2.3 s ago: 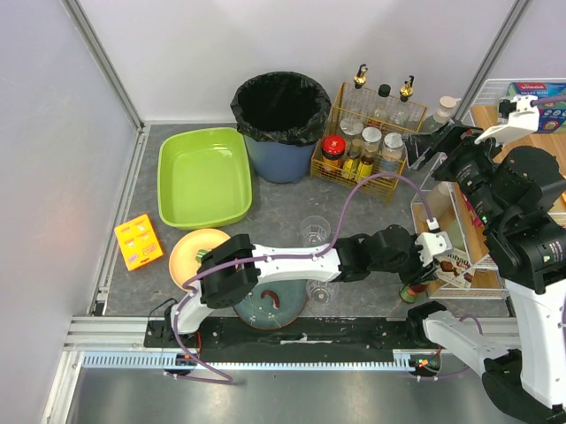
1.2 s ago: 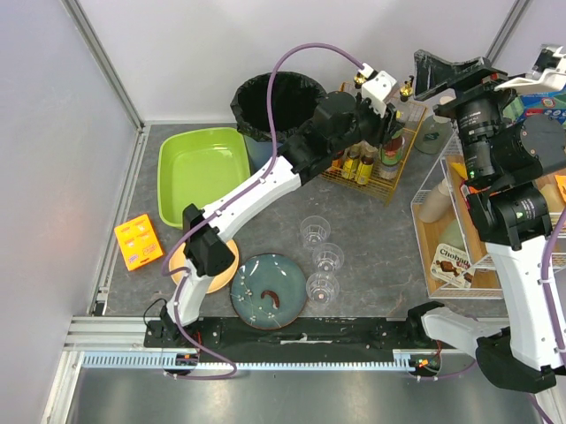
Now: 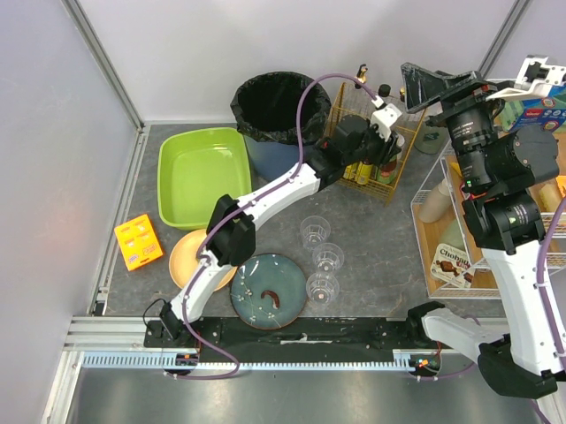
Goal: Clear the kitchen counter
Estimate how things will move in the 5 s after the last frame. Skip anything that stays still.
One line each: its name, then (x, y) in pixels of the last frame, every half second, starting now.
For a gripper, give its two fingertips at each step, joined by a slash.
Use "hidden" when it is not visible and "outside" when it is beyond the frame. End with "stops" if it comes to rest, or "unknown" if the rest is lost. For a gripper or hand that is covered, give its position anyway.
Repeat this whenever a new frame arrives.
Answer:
teal ceramic plate: (269, 291) (269, 291) (269, 291) (269, 291) (269, 291) (269, 291) (269, 291) (269, 292) (266, 294) (260, 291) (253, 289)
dark red curved food scrap: (271, 298) (271, 298) (271, 298) (271, 298) (271, 298) (271, 298) (271, 298) (271, 299) (269, 300) (262, 298) (254, 296)
robot's left gripper: (393, 142)/(401, 150) (390, 150)/(401, 163) (391, 140)/(410, 161) (349, 121)/(375, 140) (239, 160)/(268, 163) (184, 159)/(216, 152) (166, 149)/(200, 140) (177, 145)/(210, 139) (181, 145)/(214, 140) (182, 145)/(215, 140) (186, 145)/(219, 141)
robot's right gripper: (408, 63)/(436, 69) (408, 68)/(435, 77) (404, 77)/(434, 89) (403, 78)/(437, 89) (318, 132)/(341, 124) (259, 235)/(271, 219) (262, 262)/(272, 247) (267, 269)/(271, 259) (269, 270)/(271, 266) (271, 271)/(271, 271) (263, 266)/(263, 266)

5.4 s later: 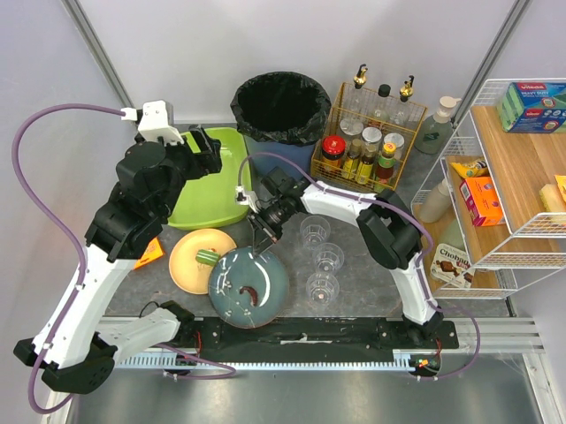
teal ceramic plate: (249, 287) (224, 263) (211, 232) (220, 191) (256, 148) (293, 104) (292, 86) (295, 69) (279, 90) (282, 97) (279, 98)
dark red curved food scrap: (249, 294) (223, 272) (208, 241) (215, 200) (248, 156) (281, 113) (266, 126) hidden hidden hidden hidden
robot's left gripper: (186, 145)/(219, 140) (178, 140)/(211, 134) (142, 127)/(180, 120) (134, 125)/(172, 117) (146, 121)/(184, 116) (167, 124)/(203, 121) (170, 125)/(206, 121) (201, 124)/(237, 123) (212, 107)/(245, 106) (218, 113)/(246, 115) (249, 123)/(257, 123)
robot's right gripper: (255, 256)/(255, 256) (239, 236)/(239, 236) (231, 211)/(231, 211) (244, 165)/(244, 165) (297, 109)/(297, 109) (332, 89)/(332, 89) (319, 78)/(319, 78) (327, 60)/(327, 60) (319, 75)/(319, 75) (324, 87)/(324, 87) (322, 86)/(322, 86)

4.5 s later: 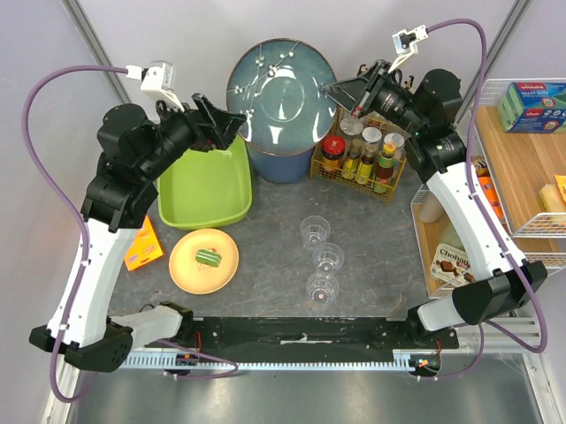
teal ceramic plate: (282, 97) (279, 98) (273, 104) (224, 89) (178, 99) (181, 151) (194, 157) (205, 160) (208, 164) (206, 166) (204, 168)
robot's left gripper: (220, 114)/(246, 116) (250, 122)/(257, 123) (249, 127)/(250, 127) (209, 107)/(209, 107) (171, 122)/(171, 122) (179, 170)/(179, 170) (189, 172)/(189, 172) (202, 178)/(202, 177) (199, 185)/(204, 165) (181, 185)/(191, 162) (167, 168)/(183, 146)
robot's right gripper: (324, 86)/(324, 86) (322, 86)/(322, 86) (328, 85)/(340, 80) (338, 82)/(360, 77) (342, 86)/(368, 81) (344, 92)/(372, 87) (343, 94)/(371, 89) (342, 102)/(369, 98) (344, 106)/(371, 102) (339, 116)/(365, 111) (268, 187)/(286, 174)

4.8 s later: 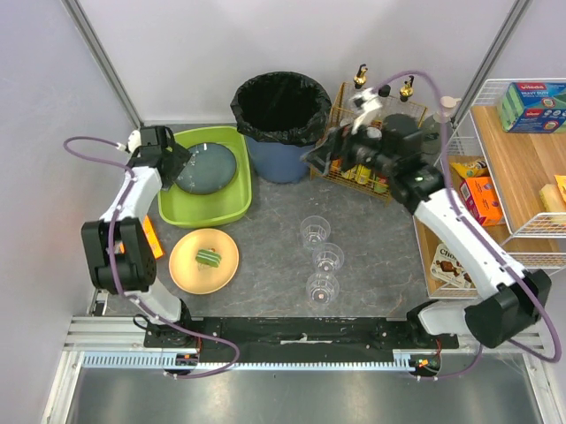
light orange plate: (203, 261) (203, 261) (203, 261) (203, 260) (202, 255) (201, 250) (228, 182) (266, 115) (293, 88) (287, 100) (299, 78)
green striped food piece: (209, 258) (209, 258) (209, 258) (208, 257) (207, 252) (205, 246) (232, 180) (271, 116) (299, 90) (291, 107) hidden
robot's left gripper: (172, 181)/(186, 159) (167, 154)/(186, 135) (164, 146)/(187, 133) (165, 151)/(192, 139) (165, 151)/(191, 139) (156, 138)/(184, 126) (137, 132)/(167, 119) (139, 124)/(169, 112) (155, 118)/(183, 106) (159, 108)/(186, 97) (166, 109)/(191, 98)
robot's right gripper: (302, 158)/(323, 148) (237, 235)/(253, 221) (228, 250)/(245, 239) (228, 247)/(238, 240) (233, 245)/(233, 245) (234, 235)/(234, 235) (243, 163)/(243, 163) (311, 109)/(311, 109) (330, 93)/(330, 93) (323, 97)/(323, 97) (335, 74)/(335, 74)

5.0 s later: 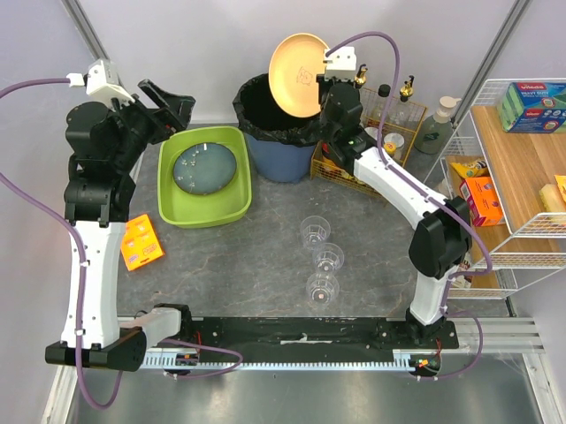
light orange plate: (301, 75) (293, 76) (267, 96) (253, 115) (230, 120) (203, 123) (199, 155) (198, 164) (199, 163) (201, 167) (202, 168)
robot's left gripper: (166, 109)/(192, 98) (176, 113)/(200, 103) (201, 123)/(222, 117) (216, 124)/(226, 122) (220, 128)/(220, 128) (180, 128)/(181, 128) (179, 169)/(179, 169) (180, 176)/(180, 175) (185, 175)/(189, 169) (177, 188)/(191, 168) (176, 174)/(194, 154)
robot's right gripper: (337, 72)/(337, 72) (335, 70)/(335, 70) (306, 81)/(306, 81) (290, 100)/(290, 100) (279, 107)/(297, 101) (304, 103)/(329, 98) (317, 120)/(343, 117) (318, 129)/(343, 128) (320, 135)/(342, 134) (319, 157)/(343, 153) (298, 190)/(322, 178)

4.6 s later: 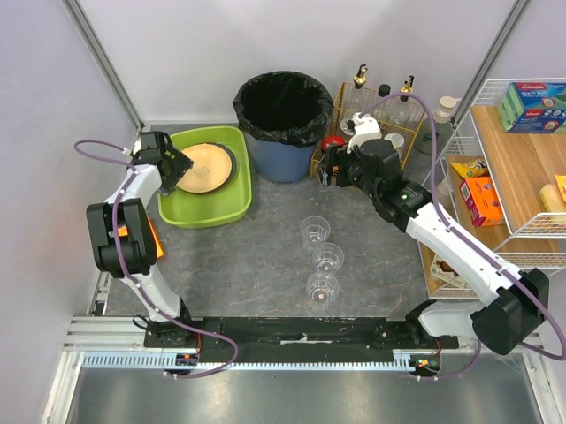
clear drinking glass: (315, 231) (315, 231) hidden (299, 226) (283, 199) (286, 137) (270, 134) (270, 134) (265, 135) (217, 155) (188, 181)
robot's left gripper: (174, 188)/(190, 168) (184, 165)/(203, 145) (204, 154)/(224, 138) (207, 155)/(226, 140) (219, 143)/(235, 130) (228, 123)/(239, 113) (246, 131)/(256, 123) (260, 135)/(267, 131) (252, 137)/(264, 130) (200, 155)/(222, 147) (176, 188)/(196, 179)
robot's right gripper: (317, 166)/(341, 162) (294, 205)/(316, 191) (300, 234)/(311, 226) (303, 236)/(303, 236) (270, 201)/(270, 201) (281, 131)/(281, 131) (273, 129)/(273, 129) (274, 129)/(274, 129) (271, 131)/(278, 131) (305, 134)/(326, 137) (323, 156)/(346, 158)

